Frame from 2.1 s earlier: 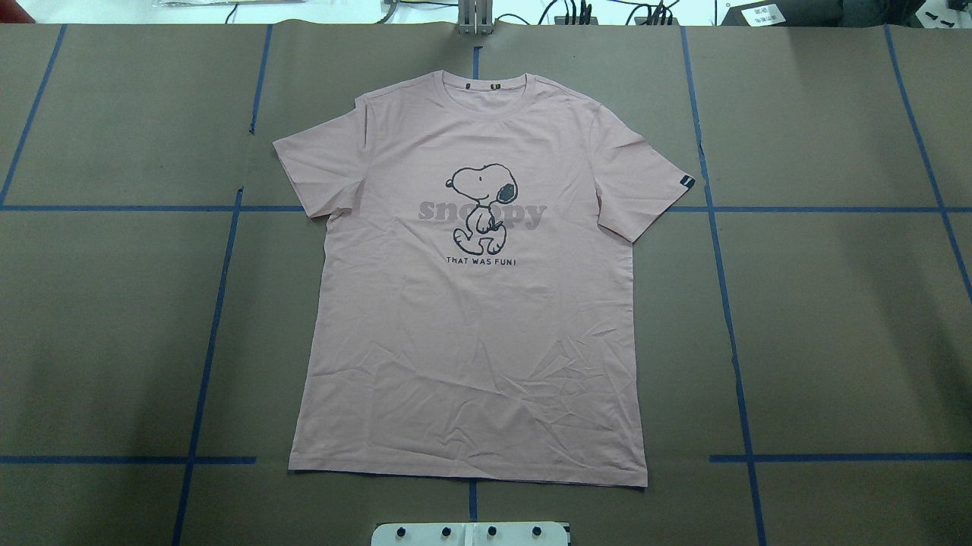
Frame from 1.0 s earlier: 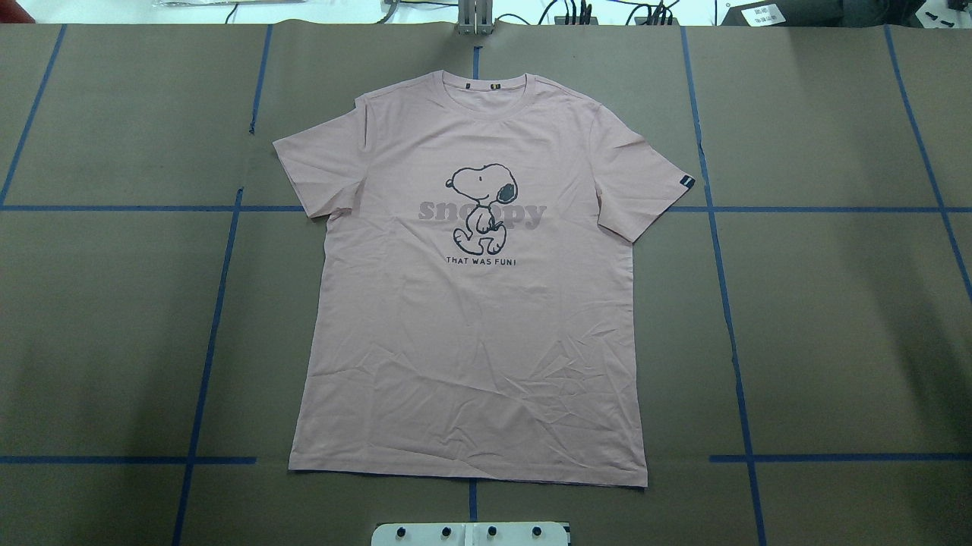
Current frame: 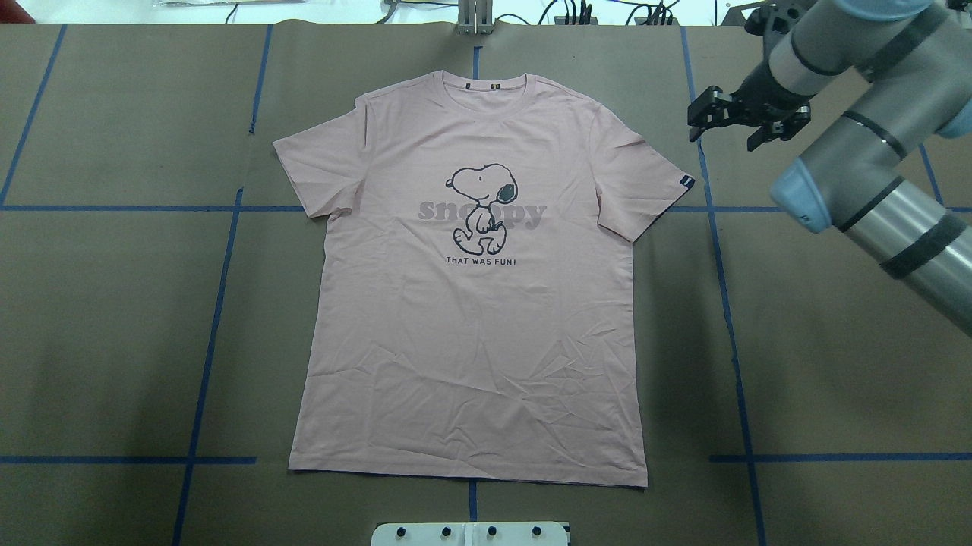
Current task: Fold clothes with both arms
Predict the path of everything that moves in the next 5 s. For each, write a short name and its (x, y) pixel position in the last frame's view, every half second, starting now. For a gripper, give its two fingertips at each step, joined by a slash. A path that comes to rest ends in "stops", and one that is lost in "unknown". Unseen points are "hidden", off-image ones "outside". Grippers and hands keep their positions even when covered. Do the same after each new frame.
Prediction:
robot's left gripper: outside outside outside outside outside outside outside outside outside/(44, 115) (182, 118)/(234, 114) (245, 131)/(289, 130)
robot's right gripper: (692, 140)/(745, 149) (647, 157)/(692, 169) (657, 167)/(692, 178) (669, 174)/(700, 184) (686, 180)/(688, 181) (667, 167)/(668, 168) (592, 162)/(593, 163) (570, 151)/(577, 154) (548, 132)/(589, 149) (574, 146)/(625, 168) (587, 154)/(639, 177)

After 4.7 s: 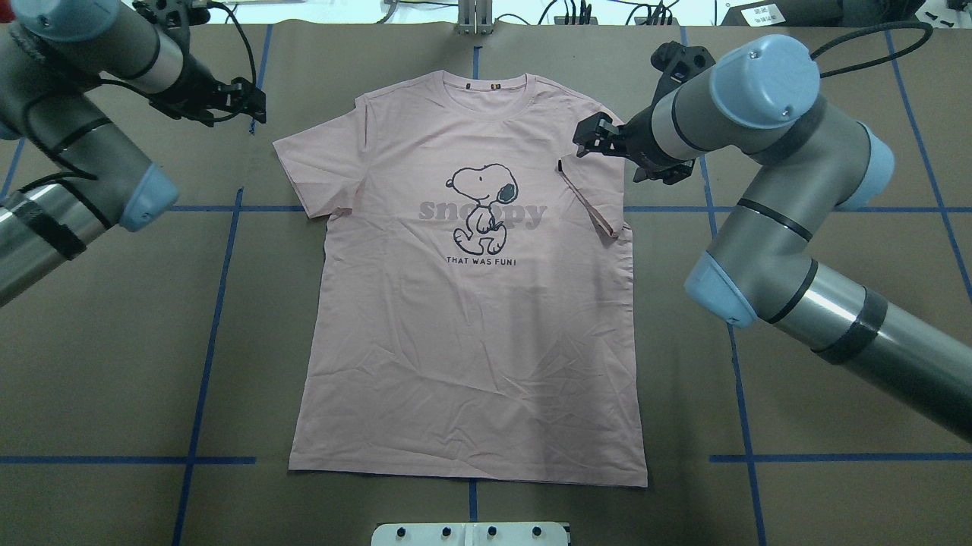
robot's left gripper: (215, 123)/(265, 119) (253, 138)/(294, 138) (267, 148)/(295, 149) (286, 147)/(286, 147) (310, 130)/(310, 130) (364, 128)/(365, 127) (381, 132)/(390, 131) (365, 147)/(405, 138) (326, 193)/(368, 182) (304, 206)/(346, 195) (302, 210)/(345, 198)
robot's right gripper: (583, 152)/(634, 175) (587, 153)/(639, 177) (588, 154)/(640, 178) (588, 153)/(640, 177) (588, 152)/(640, 176) (592, 154)/(644, 177) (594, 156)/(646, 179) (591, 169)/(642, 194) (575, 293)/(630, 320) (573, 409)/(623, 444) (606, 439)/(648, 474)

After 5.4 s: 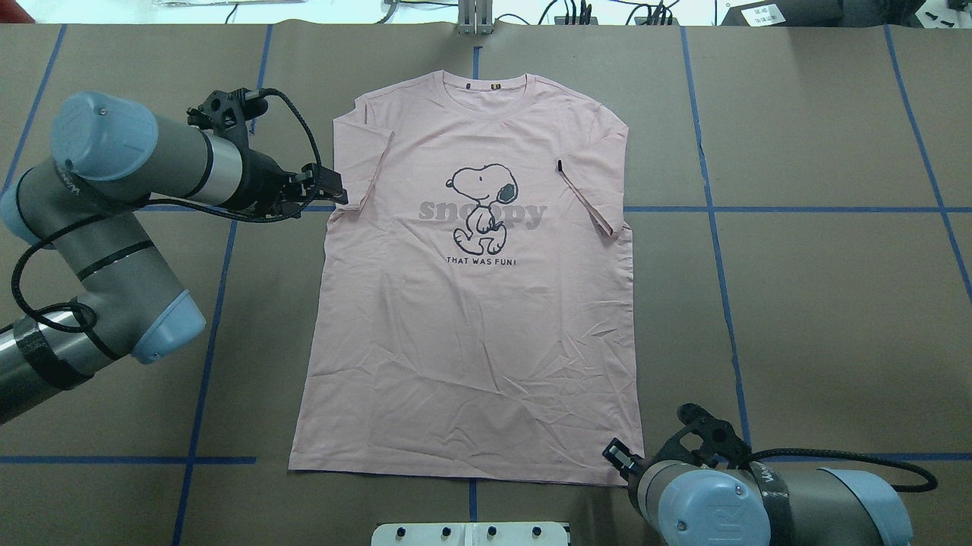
robot's left gripper: (302, 210)/(345, 198) (302, 209)/(346, 197) (302, 208)/(345, 196) (301, 208)/(345, 195) (294, 240)/(338, 222) (306, 330)/(354, 308) (299, 410)/(349, 387) (285, 437)/(334, 414) (283, 451)/(327, 430) (286, 462)/(322, 445) (306, 457)/(310, 455)
robot's right gripper: (619, 459)/(656, 492) (623, 466)/(655, 494) (629, 471)/(651, 490) (638, 480)/(638, 481) (630, 479)/(631, 480) stops

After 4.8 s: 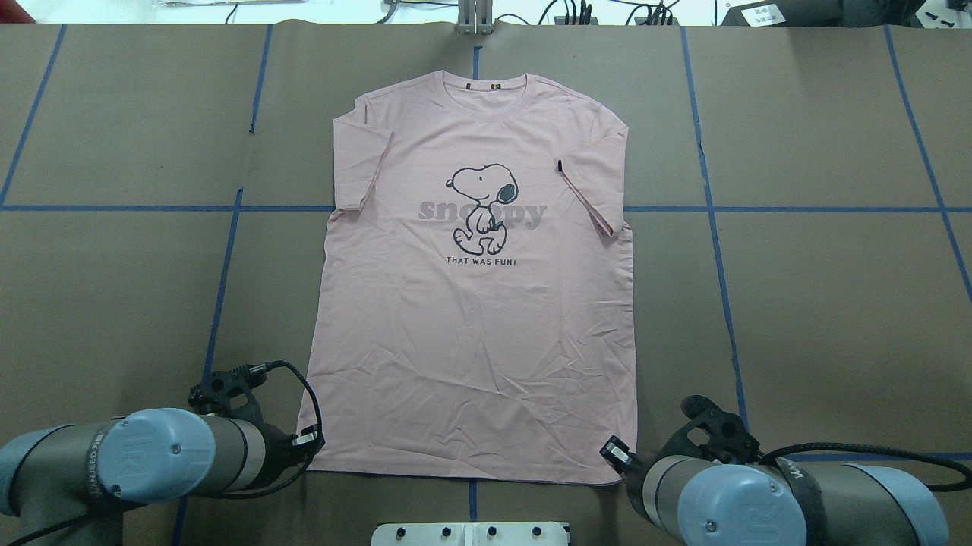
pink Snoopy T-shirt: (474, 287) (476, 290) (480, 302) (478, 290) (476, 241) (474, 207) (472, 190) stops
robot's left gripper: (299, 458)/(314, 451) (312, 468)/(313, 467) (323, 486)/(324, 486) (312, 457)/(313, 456) (320, 287)/(322, 287) (309, 165)/(310, 165) (314, 109)/(315, 109) (331, 102)/(332, 102) (332, 119)/(336, 118) (335, 128)/(342, 125) (330, 134)/(340, 130)
robot's right gripper: (626, 473)/(627, 473) (630, 471)/(631, 472) (663, 480)/(663, 480) (653, 410)/(654, 411) (621, 248)/(622, 249) (624, 155)/(625, 155) (616, 105)/(617, 105) (609, 105)/(609, 105) (615, 112)/(615, 112) (621, 115)/(622, 115) (613, 116)/(622, 121)

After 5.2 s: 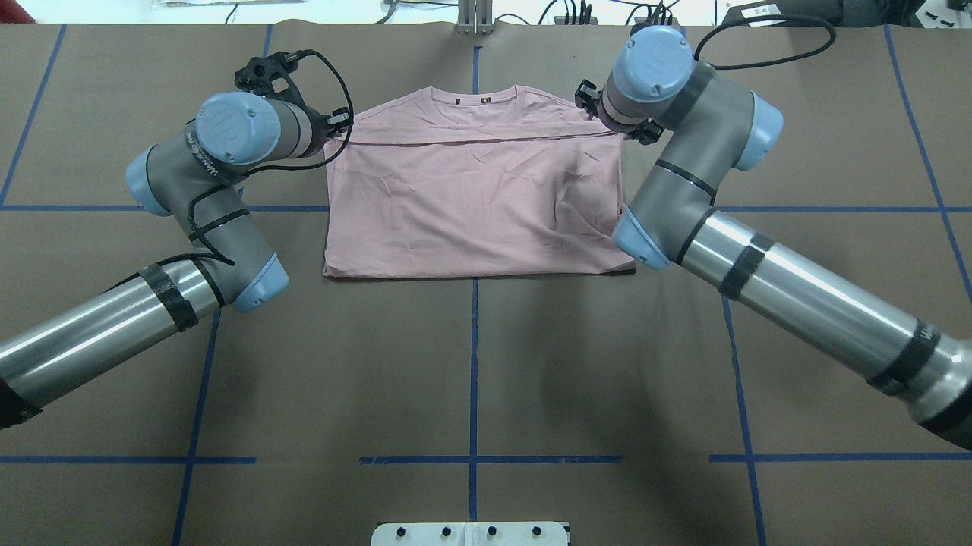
pink Snoopy T-shirt: (475, 190) (475, 190) (475, 190) (475, 190) (479, 194) (508, 227) (572, 358) (574, 373) stops
robot's left gripper: (327, 136)/(338, 131) (329, 135)/(339, 131) (329, 136)/(339, 132) (329, 136)/(339, 132) (328, 136)/(338, 132) (329, 135)/(339, 131) (351, 142)/(362, 137) (357, 181)/(392, 159) (369, 298)/(404, 279) (374, 351)/(403, 338) (376, 354)/(406, 341)
robot's right gripper: (597, 120)/(627, 137) (608, 211)/(653, 240) (611, 245)/(650, 268) (614, 251)/(645, 270) (626, 260)/(627, 260) (655, 319)/(656, 319) (669, 527)/(670, 527) (632, 515)/(681, 544) (639, 378)/(694, 422) (644, 358)/(698, 400) (640, 356)/(694, 397)

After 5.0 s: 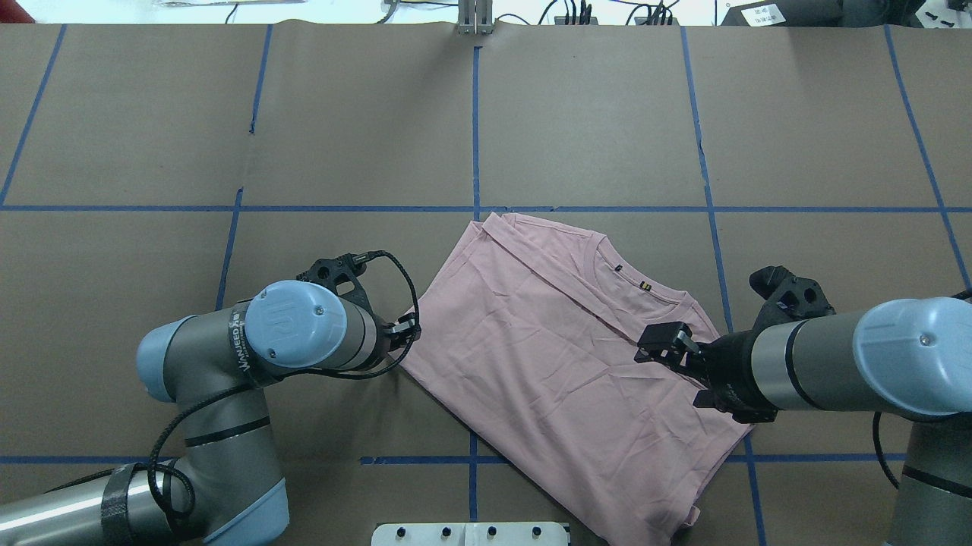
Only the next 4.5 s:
pink Snoopy T-shirt: (574, 375) (574, 375) (573, 373) (550, 358) (499, 303) (471, 267) (460, 253) (454, 244) stops
robot's left gripper: (377, 355)/(406, 342) (378, 351)/(408, 338) (387, 347)/(401, 340) (377, 301)/(378, 301) (373, 176)/(373, 176) (369, 106)/(370, 106) (346, 123)/(372, 111) (329, 141)/(358, 127) stops
robot's right gripper: (640, 356)/(694, 397) (640, 356)/(694, 397) (640, 357)/(694, 398) (639, 359)/(693, 400) (636, 359)/(690, 400) (612, 350)/(665, 391) (544, 353)/(594, 388) (505, 348)/(548, 378) stops

